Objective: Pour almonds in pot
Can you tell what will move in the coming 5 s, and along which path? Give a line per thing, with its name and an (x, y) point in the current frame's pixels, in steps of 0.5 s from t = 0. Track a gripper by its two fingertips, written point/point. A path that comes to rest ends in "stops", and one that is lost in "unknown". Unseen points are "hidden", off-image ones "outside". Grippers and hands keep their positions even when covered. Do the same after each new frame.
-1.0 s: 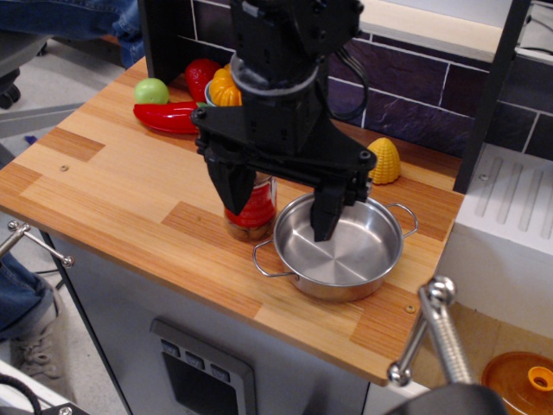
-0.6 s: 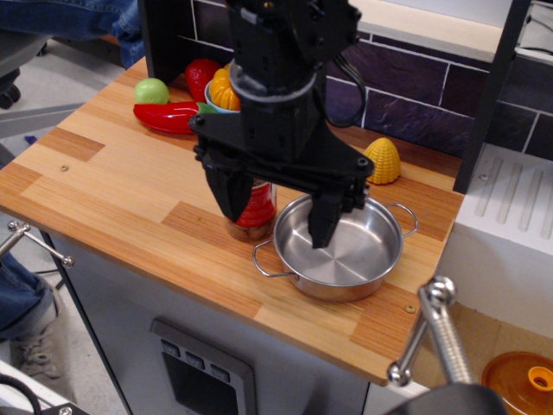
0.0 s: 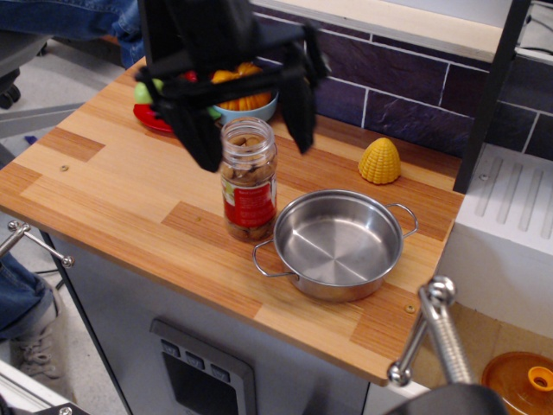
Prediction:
almond jar with red label: (249, 182) (249, 182) (249, 182) (249, 182) (255, 181) (269, 181) (276, 185) (289, 163) (308, 121) (345, 145) (355, 167)
steel pot: (338, 246) (338, 246) (338, 246) (338, 246) (341, 247) (348, 249) (354, 252) (358, 254) stops
black gripper: (210, 169)/(304, 150) (167, 140)/(247, 112) (147, 137)/(215, 102) (168, 166)/(221, 131) (202, 182)/(250, 140) (238, 200)/(291, 162) (251, 211)/(305, 177) (264, 191)/(317, 160) (281, 151)/(333, 123) (309, 165)/(369, 141) (319, 171)/(379, 152)

